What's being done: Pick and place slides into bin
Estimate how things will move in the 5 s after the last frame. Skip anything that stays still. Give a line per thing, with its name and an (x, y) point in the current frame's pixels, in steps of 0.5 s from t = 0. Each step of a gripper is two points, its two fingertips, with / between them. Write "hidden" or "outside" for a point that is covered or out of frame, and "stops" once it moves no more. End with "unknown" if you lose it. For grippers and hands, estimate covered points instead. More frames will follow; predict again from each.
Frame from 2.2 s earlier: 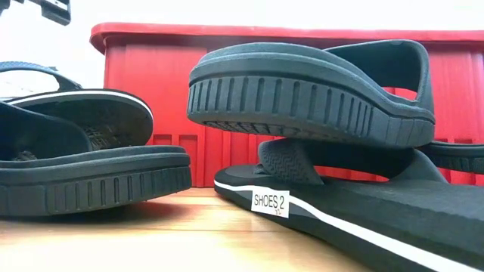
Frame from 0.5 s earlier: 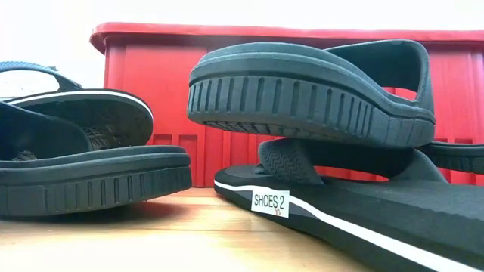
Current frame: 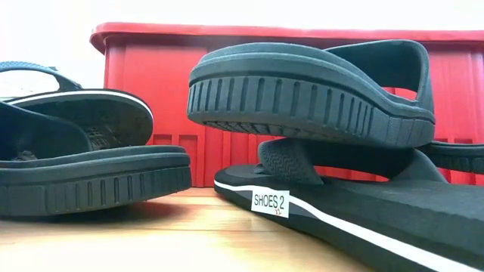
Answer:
dark gray slide sandal: (315, 97) (315, 97) (315, 97) (315, 97) (315, 97) (316, 96) (318, 95) (318, 95) (318, 95) (305, 90) (291, 85)
black slide sandal: (467, 159) (467, 159) (467, 159) (467, 159) (467, 159) (471, 165) (476, 173) (476, 170) (474, 161) (469, 144) (472, 119)

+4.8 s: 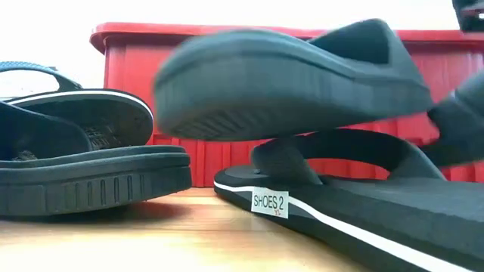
dark gray slide sandal: (289, 83) (295, 88) (302, 87) (337, 100) (348, 104) stops
black slide sandal: (470, 128) (475, 106) (481, 108) hidden hidden hidden hidden (347, 1) (344, 2) (345, 13) hidden
right gripper: outside outside outside outside outside outside outside outside outside (340, 15)/(349, 17) (341, 26)/(349, 28)

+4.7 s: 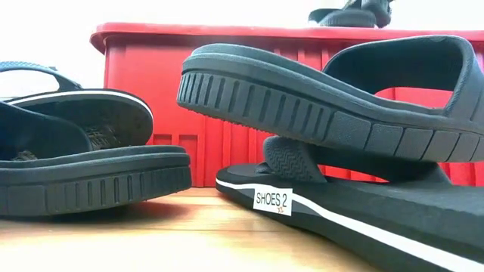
right gripper: (340, 15)/(349, 17) (342, 33)/(350, 35) (344, 51)/(351, 52) (357, 81)/(364, 83) (368, 97)/(375, 99) stops

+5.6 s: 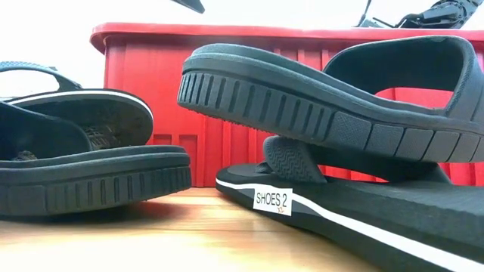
right gripper: (368, 98)/(376, 100) (357, 92)/(388, 94) (346, 83)/(386, 85) (336, 59)/(373, 63) (330, 34)/(363, 39) outside outside outside outside outside outside

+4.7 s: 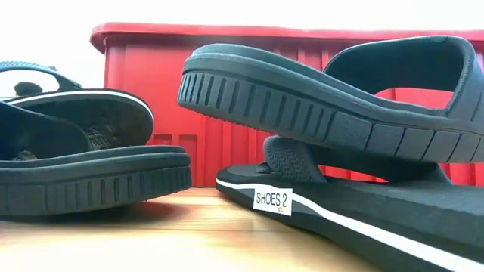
left gripper: outside outside outside outside outside outside outside (3, 72)/(0, 73) (6, 68)/(0, 70) (5, 76)/(0, 76) (8, 62)/(0, 64)

